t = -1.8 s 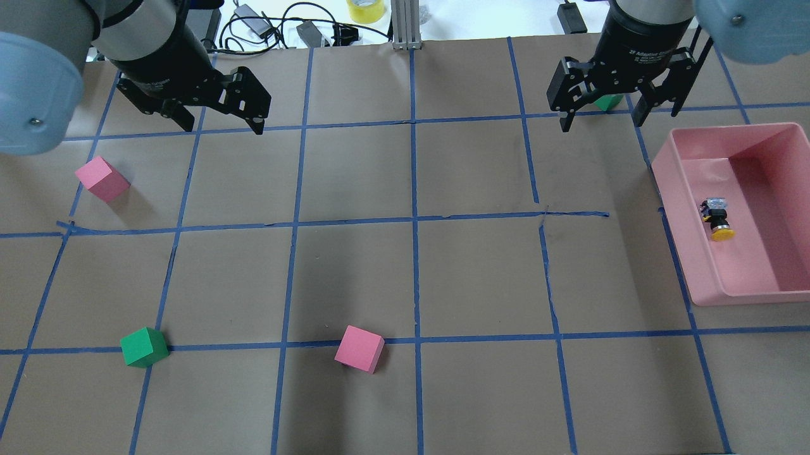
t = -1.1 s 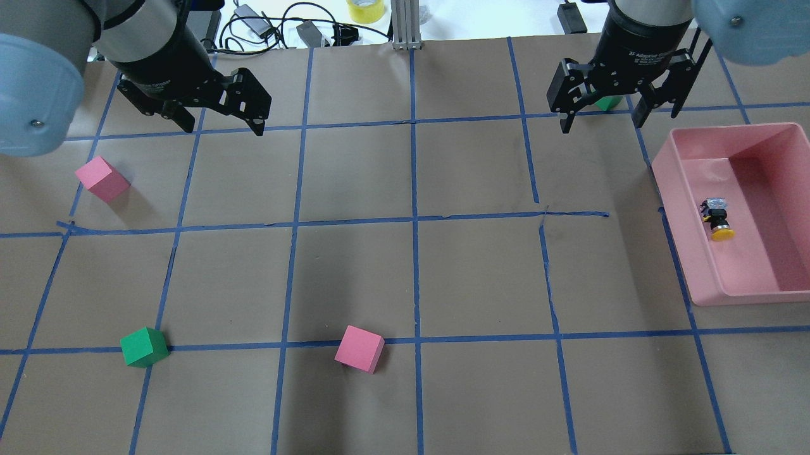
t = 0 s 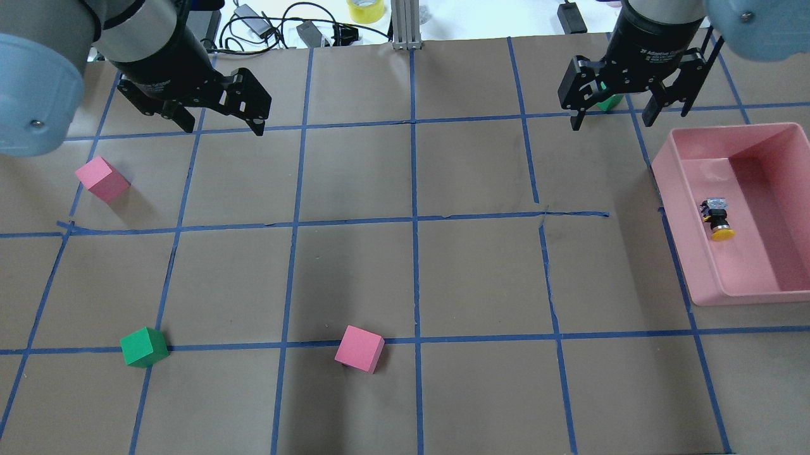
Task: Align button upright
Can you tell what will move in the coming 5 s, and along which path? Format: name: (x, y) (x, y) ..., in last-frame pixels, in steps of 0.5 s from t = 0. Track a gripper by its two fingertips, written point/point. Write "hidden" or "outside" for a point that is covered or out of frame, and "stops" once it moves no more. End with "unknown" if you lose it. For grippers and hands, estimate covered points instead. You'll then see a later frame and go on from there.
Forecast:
yellow-capped black push button: (718, 219) (718, 219) (718, 219) (718, 219) (718, 219) (718, 219) (718, 219) (719, 222) (721, 223) (744, 188) (711, 167)
robot's right gripper: (578, 125)/(644, 122) (651, 125)/(717, 129) (733, 152)/(798, 152) (735, 187)/(794, 189) (714, 217)/(768, 220) (711, 227)/(764, 229) (713, 233)/(762, 235) (727, 238)/(742, 239) (750, 219)/(752, 219) (780, 186)/(781, 186) (758, 166)/(760, 166)

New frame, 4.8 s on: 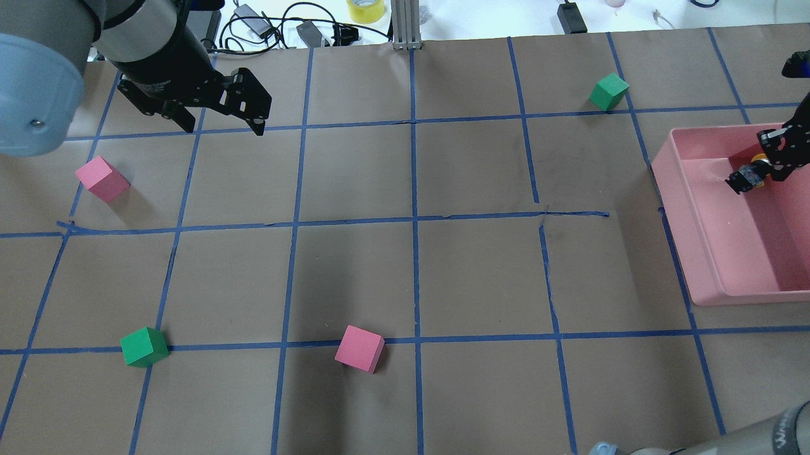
yellow-capped black push button: (748, 176) (652, 154) (556, 134) (475, 140) (437, 153) (409, 161) (394, 169) (394, 179) (397, 187) (402, 189) (411, 182)
robot's right gripper: (777, 176)/(778, 176) (691, 150)/(693, 151) (576, 147)/(577, 147) (491, 158)/(492, 159) (445, 177)/(445, 178) (406, 181)/(406, 182) (388, 183)/(388, 184) (389, 193)/(389, 194) (392, 203)/(392, 203) (399, 202)/(396, 211) (400, 178)/(392, 207)

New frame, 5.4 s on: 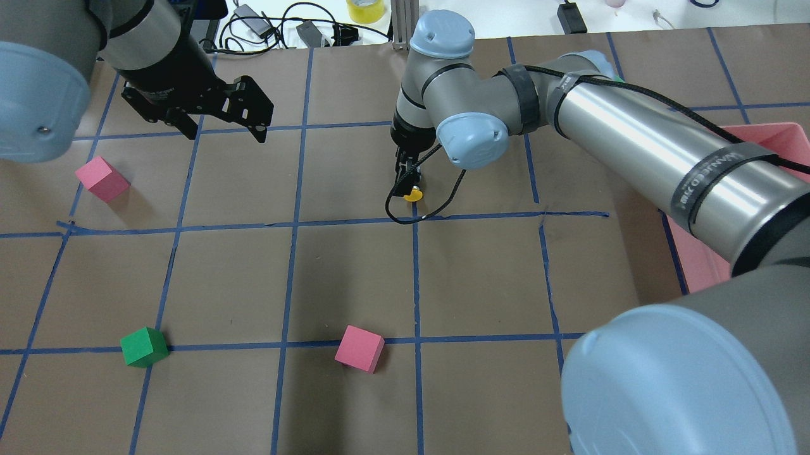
robot's left gripper: (197, 134)/(261, 136) (210, 147)/(272, 149) (282, 158)/(339, 160) (335, 178)/(386, 179) (358, 185)/(401, 186) (363, 183)/(408, 181) (376, 182)/(420, 182) (389, 190)/(431, 192) (396, 184)/(437, 187) (395, 189)/(435, 193) (395, 191)/(429, 194)
robot's right gripper: (402, 159)/(398, 194) (451, 156)/(480, 191) (535, 160)/(589, 173) (577, 132)/(636, 136) (583, 126)/(643, 121) (589, 145)/(650, 136) (592, 168)/(654, 159) (584, 170)/(647, 160) (571, 171)/(634, 160) stops

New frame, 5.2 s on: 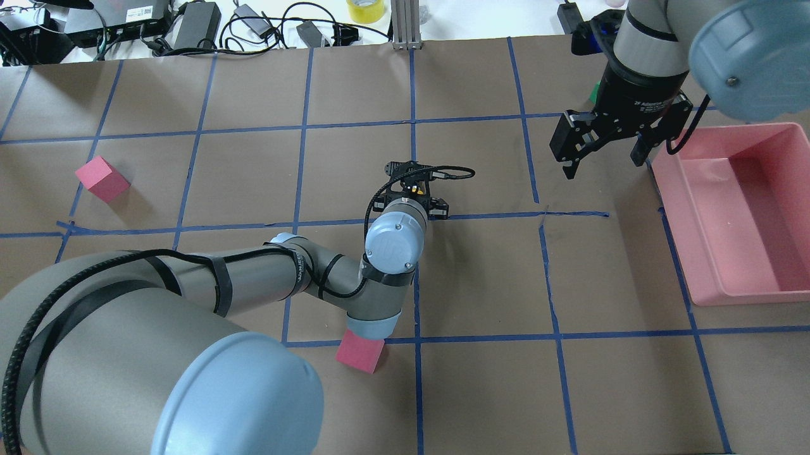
yellow-capped black push button: (411, 182) hidden hidden hidden (388, 159) (365, 172) (398, 190) (420, 200) (417, 202) stops
robot's left gripper: (396, 191)/(427, 194) (403, 189)/(420, 191) (400, 177)/(418, 179) (385, 160)/(404, 162) (366, 165)/(386, 165) (358, 179)/(377, 176) (394, 198)/(411, 188) (415, 205)/(431, 193) (413, 202)/(429, 191) (410, 208)/(426, 197) (395, 212)/(430, 189)

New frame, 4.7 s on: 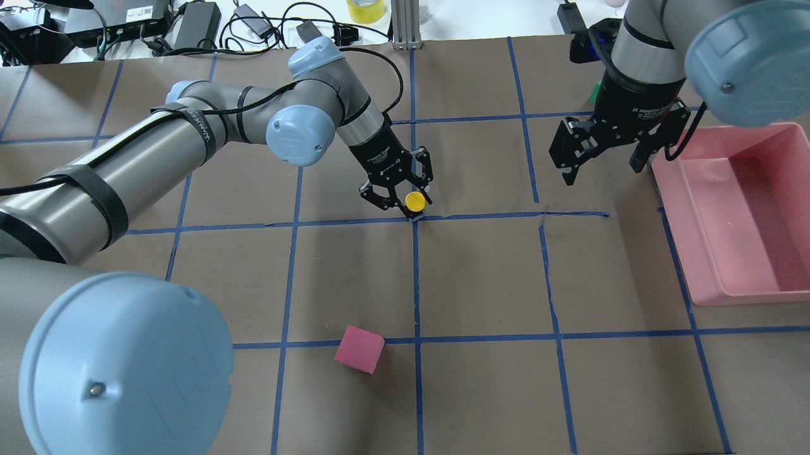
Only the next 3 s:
robot's left gripper: (407, 211)/(426, 199) (386, 205)/(426, 181) (322, 168)/(371, 153) (246, 134)/(307, 130) (220, 123)/(282, 129) (207, 121)/(270, 126) (204, 124)/(269, 125)
robot's right gripper: (569, 180)/(631, 169) (569, 180)/(631, 169) (569, 180)/(631, 169) (569, 177)/(631, 166) (563, 163)/(625, 152) stops

